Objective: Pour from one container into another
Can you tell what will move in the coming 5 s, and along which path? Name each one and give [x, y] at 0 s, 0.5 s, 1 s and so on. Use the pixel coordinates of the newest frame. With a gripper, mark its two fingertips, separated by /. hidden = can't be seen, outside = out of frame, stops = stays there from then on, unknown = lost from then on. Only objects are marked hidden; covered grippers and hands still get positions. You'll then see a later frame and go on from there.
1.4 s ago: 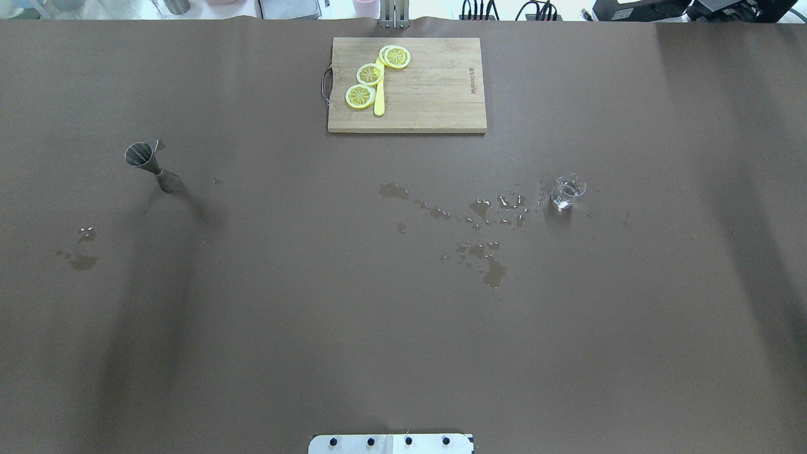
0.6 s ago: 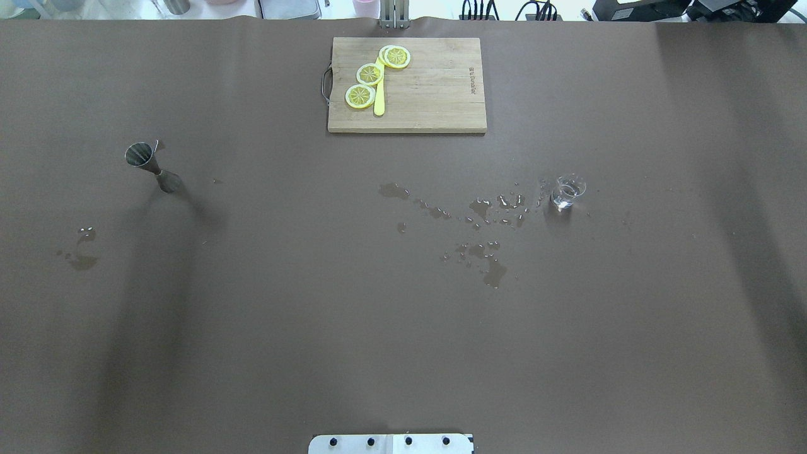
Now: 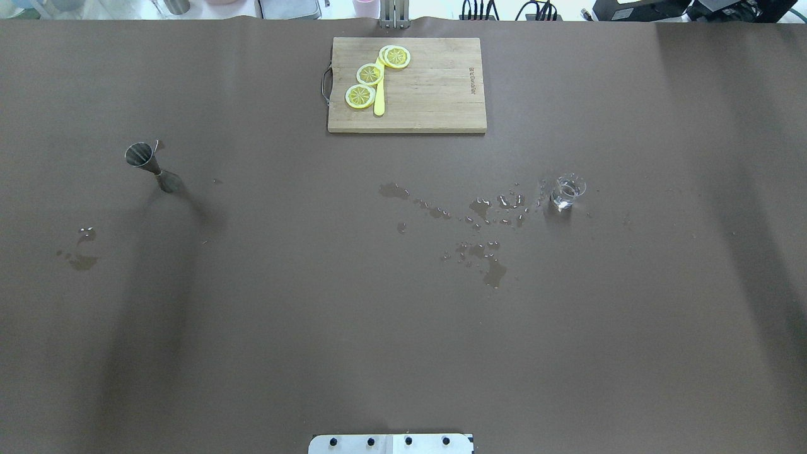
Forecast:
robot's right gripper: outside outside outside outside outside outside [784, 126]/outside [743, 126]/[777, 100] [717, 123]/[744, 92] [707, 137]/[728, 102] [688, 156]/[702, 116]

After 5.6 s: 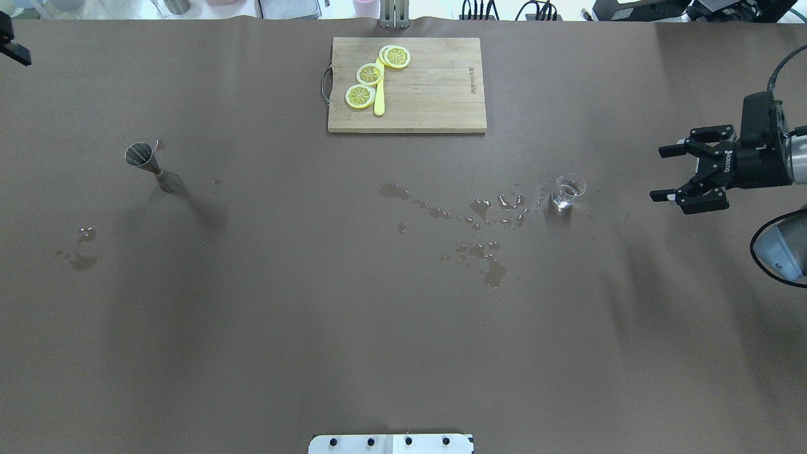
robot's left gripper: outside/[34, 60] [67, 94]/[117, 62] [92, 173]/[140, 144] [91, 199]/[140, 177] [97, 215]/[147, 200] [97, 226]/[146, 216] [118, 235]/[166, 227] [118, 234]/[166, 226] [129, 221]/[175, 211] [135, 207]/[179, 195] [128, 198]/[172, 186]
robot's right gripper: [649, 195]/[657, 154] [632, 186]/[639, 148] [635, 193]/[638, 155] [645, 196]/[645, 155] [656, 190]/[655, 146] [641, 196]/[644, 152] [620, 212]/[622, 170] [603, 209]/[605, 168] [587, 214]/[589, 174] [578, 220]/[581, 180] [577, 216]/[581, 177]

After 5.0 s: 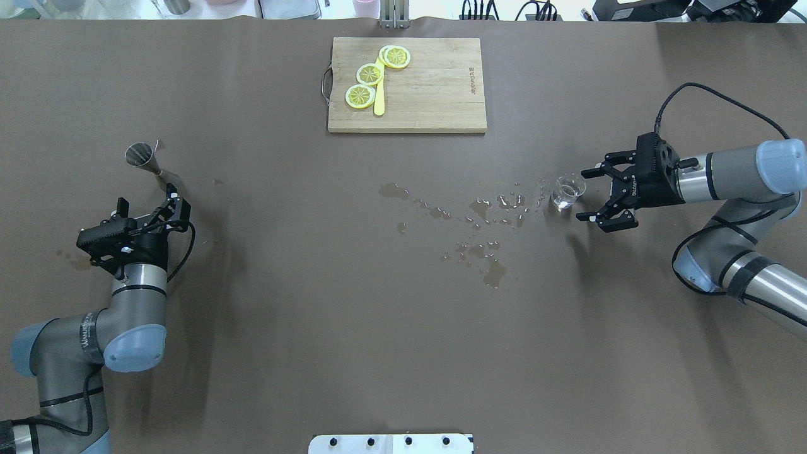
small clear glass cup: [567, 193] [567, 193] [567, 193] [567, 193] [567, 193] [567, 193] [567, 193] [566, 188] [565, 185] [569, 176] [575, 158]
robot's left gripper: [128, 198]/[172, 186] [130, 194]/[174, 181] [118, 196]/[167, 185] [124, 191]/[170, 178] [124, 187]/[170, 174] [124, 187]/[170, 174] [120, 190]/[168, 179] [123, 184]/[171, 172] [133, 170]/[179, 156] [138, 162]/[170, 152] [146, 154]/[158, 150]
robot's right gripper: [577, 216]/[582, 177] [569, 209]/[576, 171] [564, 209]/[572, 172] [560, 208]/[569, 173] [559, 205]/[569, 172] [556, 203]/[566, 172] [551, 201]/[561, 174] [550, 198]/[558, 177] [550, 196]/[556, 178] [552, 188]/[559, 169] [557, 170]/[563, 150]

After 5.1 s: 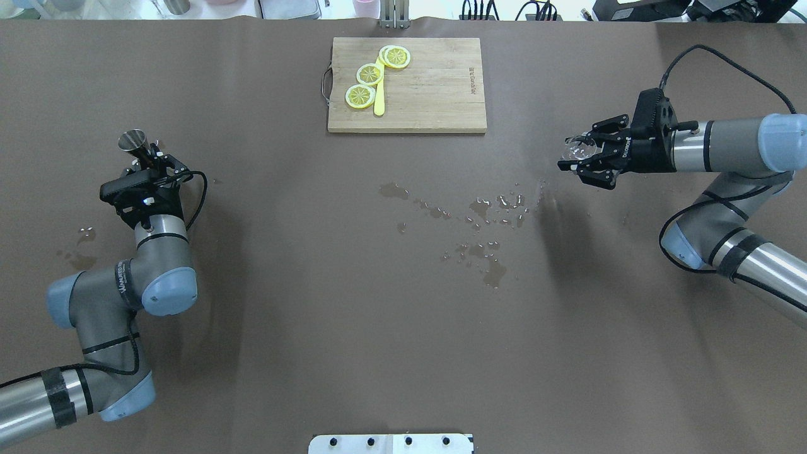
steel double jigger: [144, 153] [178, 123] [212, 93] [264, 75] [305, 79] [337, 93] [371, 116] [397, 135] [410, 182] [404, 191] [406, 184]
small clear glass cup: [576, 153] [571, 143] [565, 132] [559, 124] [551, 130] [545, 139] stops
robot's left gripper: [144, 149]/[156, 146] [152, 121]/[163, 118] [230, 85]/[241, 86] [280, 77]/[290, 81] [311, 87]/[320, 91] [342, 99]/[351, 105] [379, 128]/[388, 134] [409, 141]/[418, 149] [421, 180]/[429, 189] stops
robot's right gripper: [559, 165]/[565, 145] [561, 152]/[566, 129] [545, 147]/[548, 122] [542, 143]/[543, 116] [537, 157]/[537, 128] [532, 162]/[531, 134] stops

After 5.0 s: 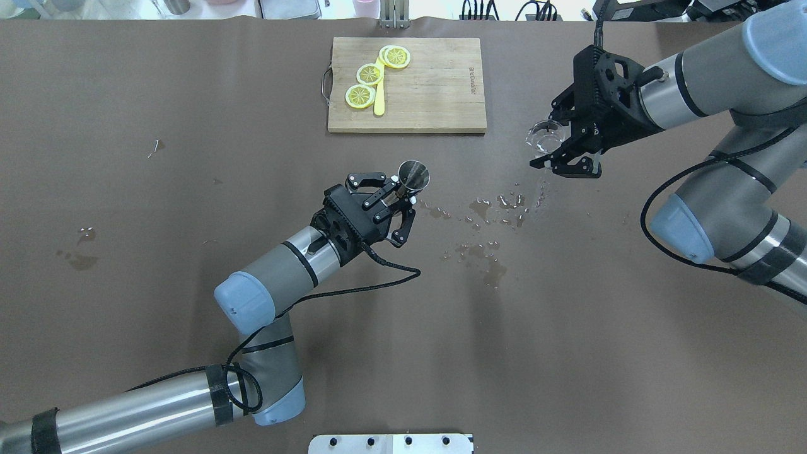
small clear glass cup: [546, 140] [534, 132] [508, 124] [492, 129] [479, 137] [469, 150] [457, 159] [450, 165] [444, 169] stops
robot's right gripper: [532, 165]/[532, 137] [522, 158]/[523, 131] [497, 152]/[499, 124] [480, 157]/[483, 129] [469, 172]/[472, 144] [462, 181]/[464, 153] [454, 191]/[456, 163] [446, 196]/[449, 168] [443, 202]/[445, 174] stops

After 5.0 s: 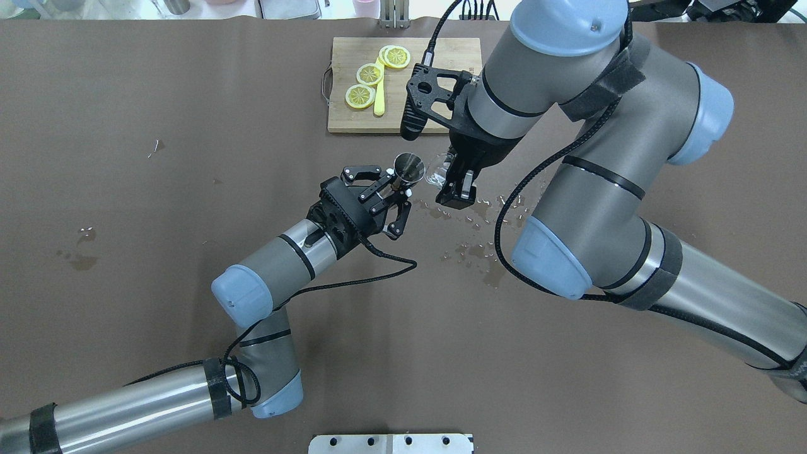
robot's right gripper: [442, 203]/[446, 175] [439, 199]/[443, 172] [427, 192]/[433, 165] [426, 189]/[432, 162] [428, 190]/[434, 164] [430, 190]/[436, 164] [429, 190]/[436, 163] [430, 190]/[437, 164] [430, 187]/[438, 161] [424, 183]/[432, 158] [426, 177]/[434, 151]

